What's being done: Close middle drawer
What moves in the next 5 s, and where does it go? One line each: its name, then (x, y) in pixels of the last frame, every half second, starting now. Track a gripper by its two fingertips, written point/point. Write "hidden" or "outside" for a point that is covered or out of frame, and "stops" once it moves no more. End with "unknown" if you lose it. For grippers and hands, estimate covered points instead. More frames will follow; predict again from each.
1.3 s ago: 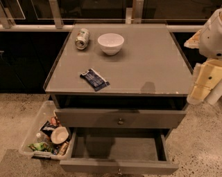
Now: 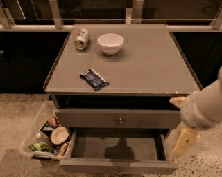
robot gripper: (170, 101)/(175, 155) (166, 128)/(170, 166) (161, 156)/(164, 176) (165, 165)/(168, 176) (168, 171)/(170, 176) (170, 175)/(172, 176) outside outside outside outside outside

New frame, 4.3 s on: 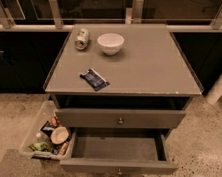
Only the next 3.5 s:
gray wooden drawer with metal knob: (119, 151) (119, 148) (119, 146) (119, 143) (119, 140) (119, 138) (119, 138) (119, 136)
robot gripper: outside outside outside (154, 155)/(146, 175) (152, 145)/(142, 171) (151, 140)/(140, 171) (151, 146)/(140, 176) (148, 142)/(137, 170)

